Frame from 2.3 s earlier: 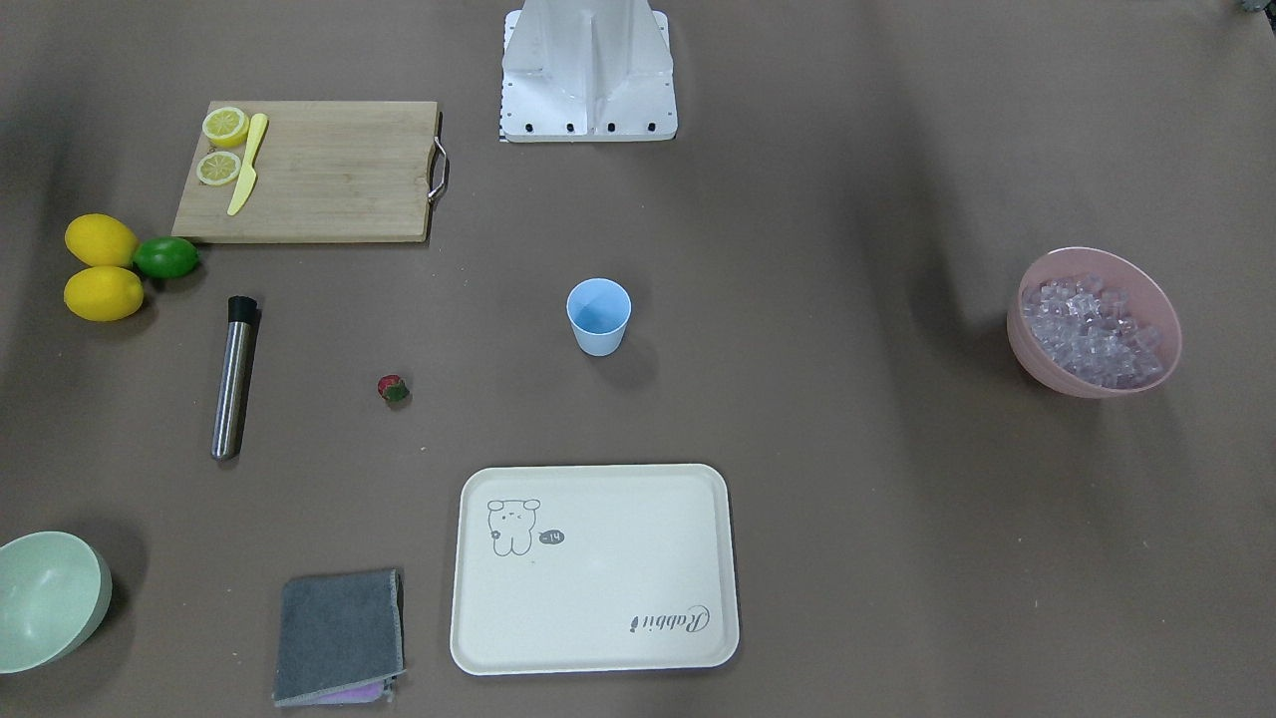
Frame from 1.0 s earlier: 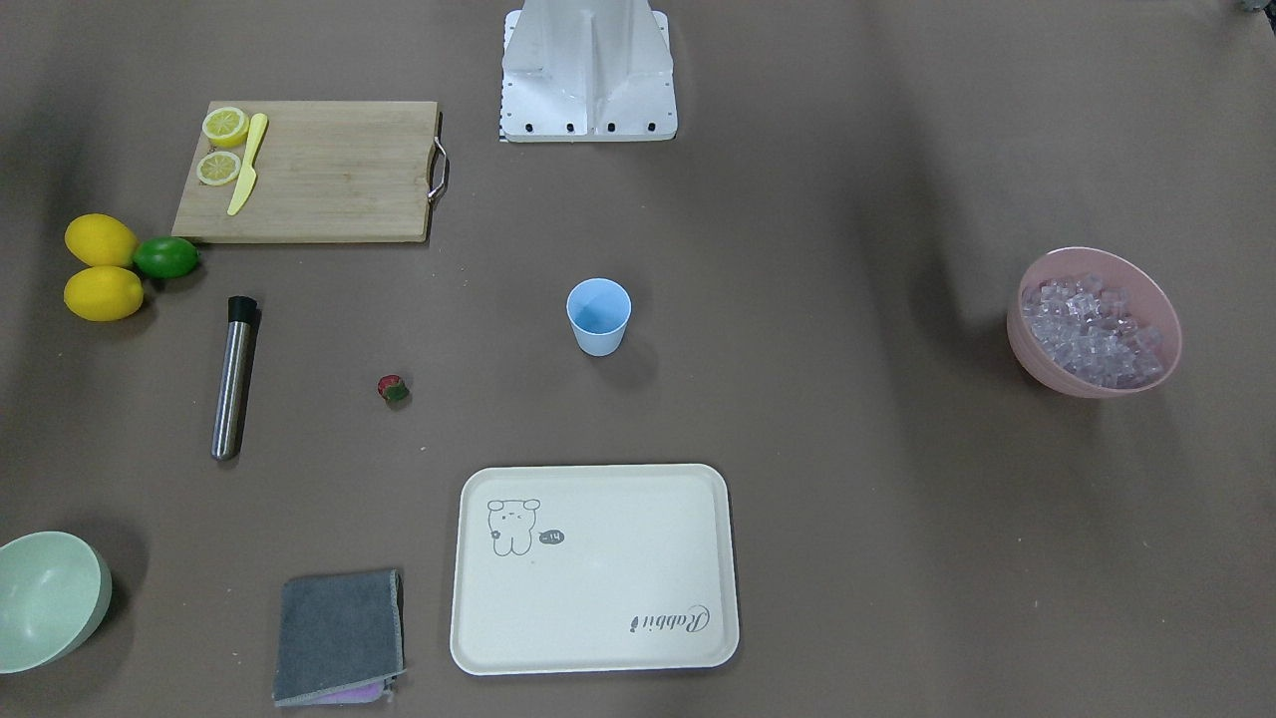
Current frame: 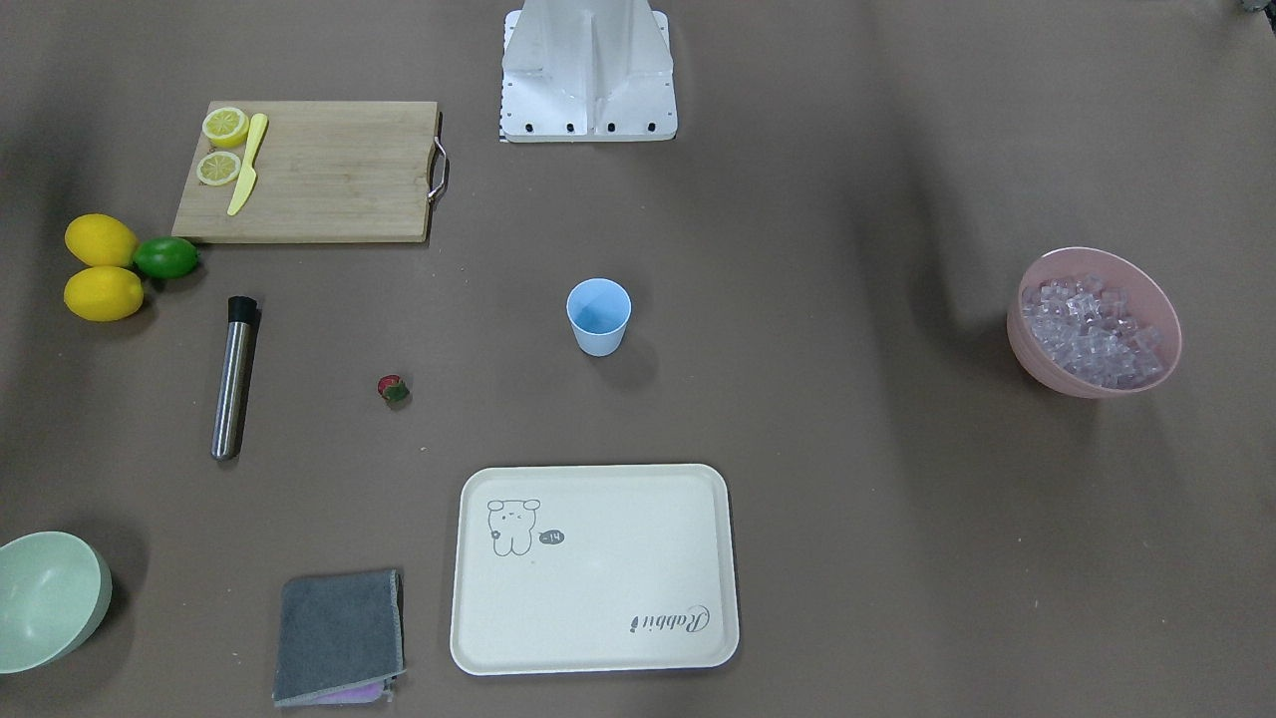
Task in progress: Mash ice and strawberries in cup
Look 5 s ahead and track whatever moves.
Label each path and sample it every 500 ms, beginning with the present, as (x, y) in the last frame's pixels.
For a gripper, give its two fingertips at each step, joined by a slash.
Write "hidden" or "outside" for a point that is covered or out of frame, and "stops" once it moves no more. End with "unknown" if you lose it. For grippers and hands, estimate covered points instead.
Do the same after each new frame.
robot's left gripper: outside outside outside/(1245, 301) (1233, 343)/(1151, 327) (1166, 310)/(1095, 299) (1142, 307)/(1076, 296) (1118, 313)/(1066, 303) (1107, 313)/(1063, 304) (1103, 313)/(1065, 305) (1099, 313)/(1064, 305) (1089, 311)/(1067, 306)

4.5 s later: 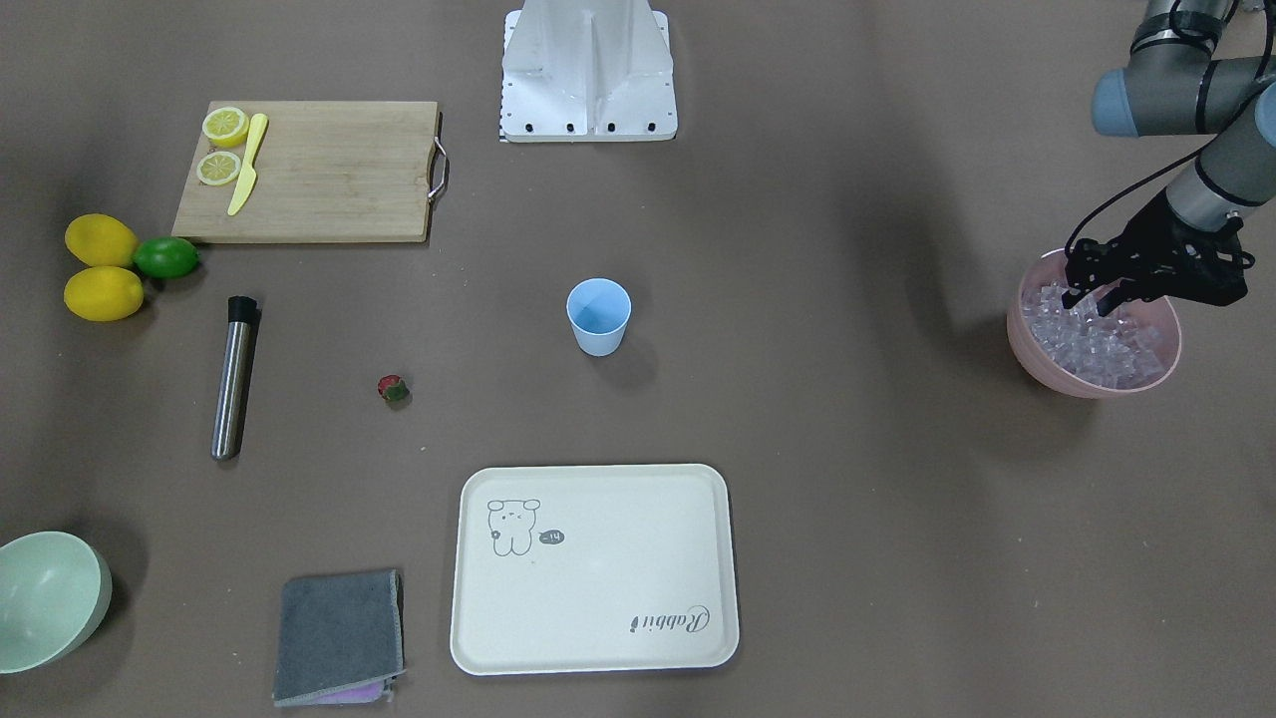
clear ice cube: (1085, 309) (1085, 309) (1081, 314) (1077, 319) (912, 330) (749, 339) (653, 316) (622, 321) (602, 325) stops
robot's left gripper: (1098, 313)/(1064, 305) (1089, 311)/(1068, 306) (1079, 301)/(1059, 294) (1079, 329)/(1058, 321) (965, 350)/(944, 344) (758, 343)/(737, 338) (644, 314)/(623, 310) (604, 294)/(583, 290) (623, 290)/(568, 279) (682, 285)/(617, 274) (866, 286)/(794, 273)

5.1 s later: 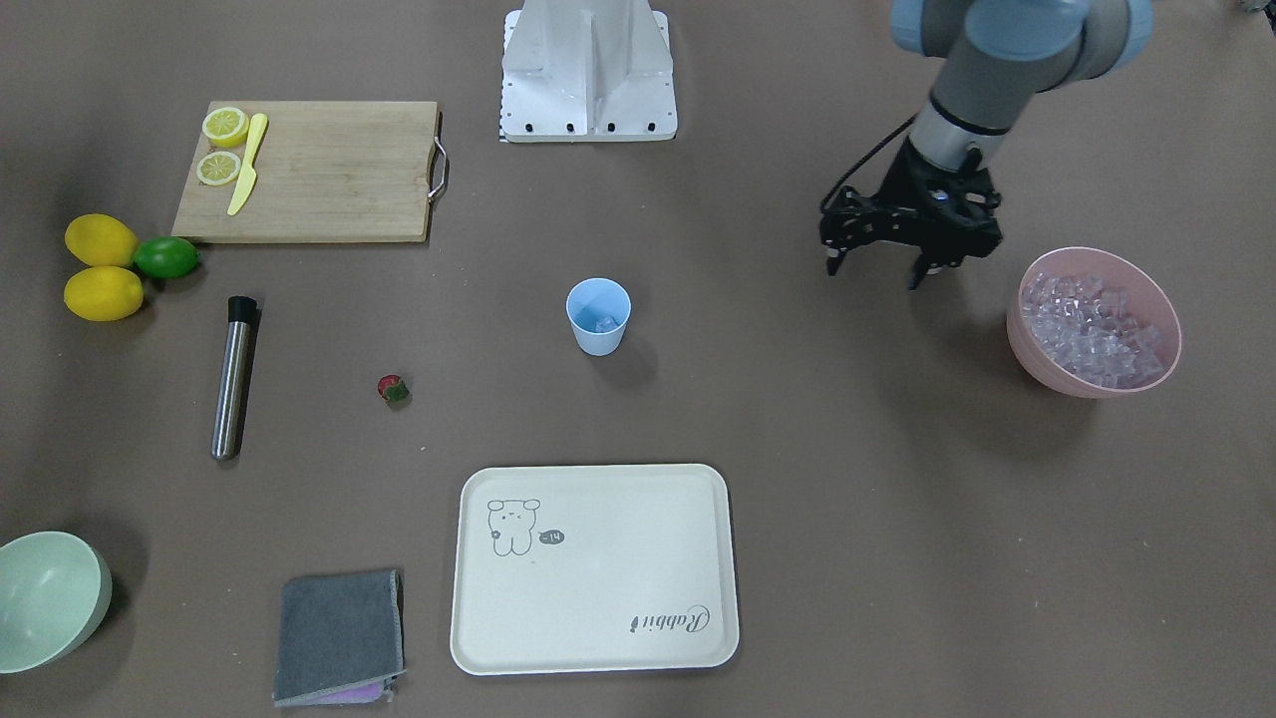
robot's left gripper: (899, 287)/(826, 273) (1099, 294)/(1020, 274) (1158, 337)/(1079, 318) (1154, 358)/(1079, 340) (1149, 357)/(1080, 342) (1136, 353)/(1072, 343) (1136, 346)/(1073, 338) (1131, 347)/(1075, 340) (1127, 352)/(1077, 345) (1118, 355)/(1079, 349) (1095, 342)/(1072, 337)

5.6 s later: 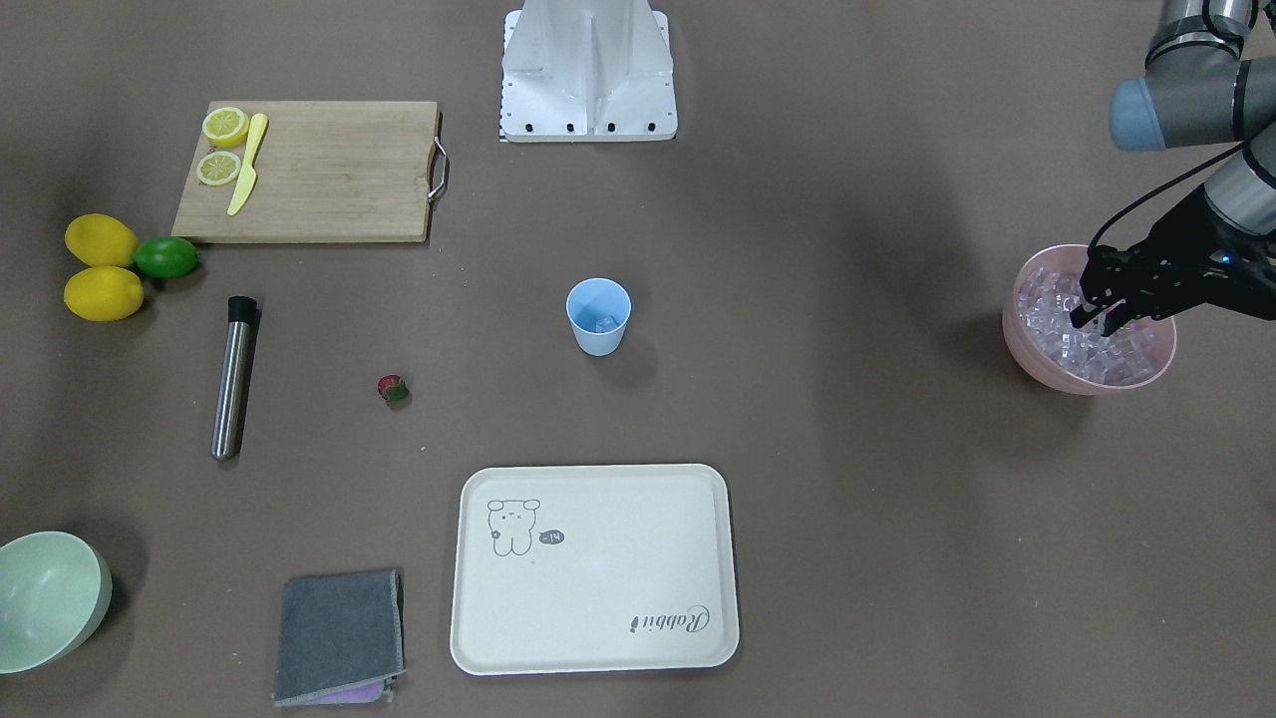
clear ice cube: (1093, 325) (1018, 338) (839, 323) (649, 305) (619, 293) (609, 305) (601, 320) stops
robot's left gripper: (1092, 334)/(1068, 327) (966, 350)/(944, 346) (772, 342)/(749, 341) (655, 312)/(631, 313) (623, 298)/(599, 299) (632, 290)/(580, 291) (691, 270)/(620, 269) (852, 275)/(776, 269) (1029, 286)/(949, 272) (1133, 304)/(1053, 285) (1142, 302)/(1067, 286)

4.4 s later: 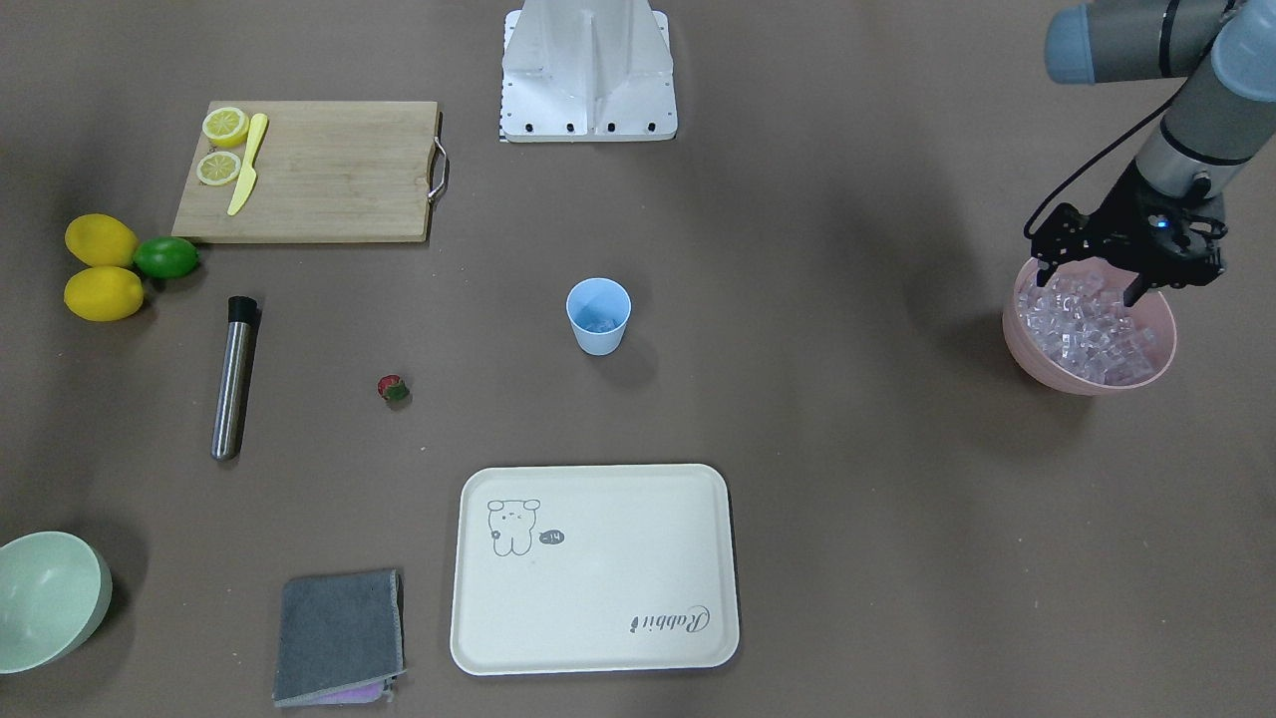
robot's left gripper: (1118, 301)/(1038, 283) (1143, 305)/(1066, 287) (1140, 294)/(1070, 288) (1123, 288)/(1064, 290) (1083, 291)/(1037, 294) (1077, 287)/(1035, 290) (1070, 284)/(1029, 286) (1065, 283)/(1029, 284) (1067, 280)/(1034, 281) (1061, 281)/(1033, 281) (1055, 282)/(1027, 283)

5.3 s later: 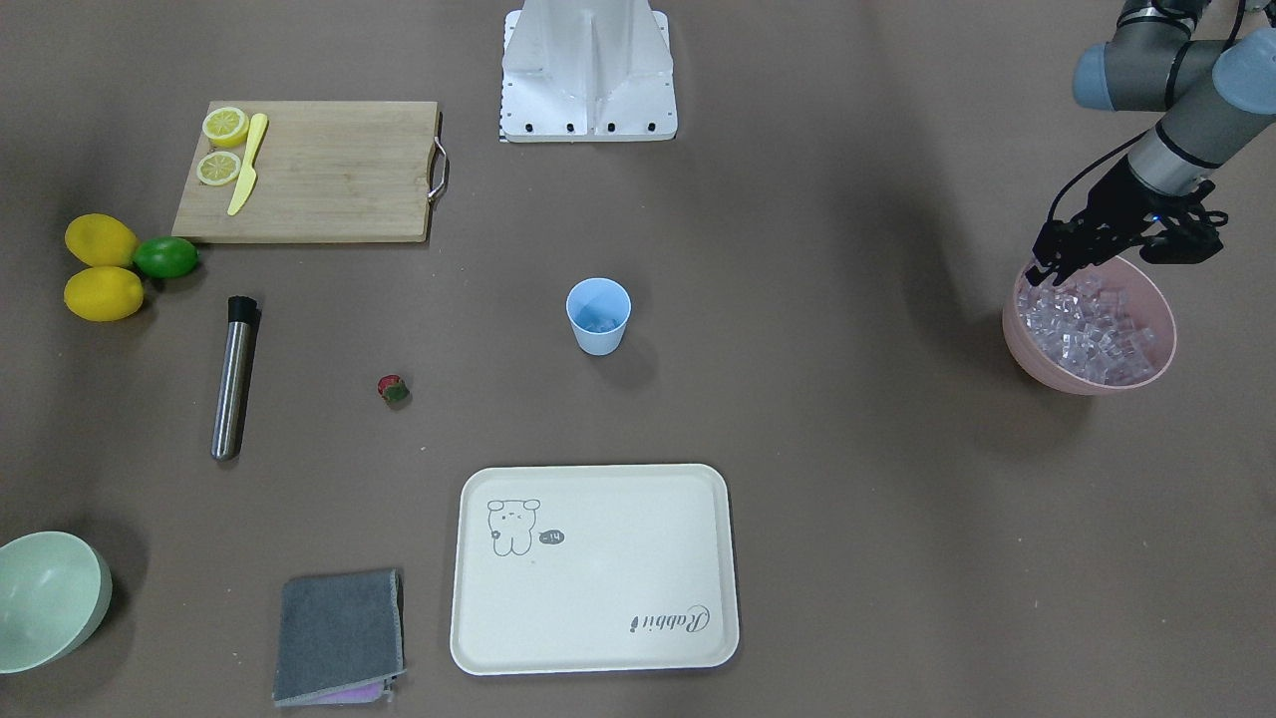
clear ice cube: (1043, 283) (1055, 276) (1059, 272) (972, 307) (849, 314) (712, 309) (607, 308) (602, 319) stops
robot's left gripper: (1051, 283)/(1027, 283) (1043, 275)/(1031, 275) (1069, 273)/(1056, 271) (1004, 309)/(992, 306) (828, 330)/(815, 329) (657, 310)/(642, 310) (608, 307)/(593, 307) (617, 302)/(584, 302) (662, 268)/(594, 269) (810, 253)/(731, 255) (1023, 266)/(939, 270)

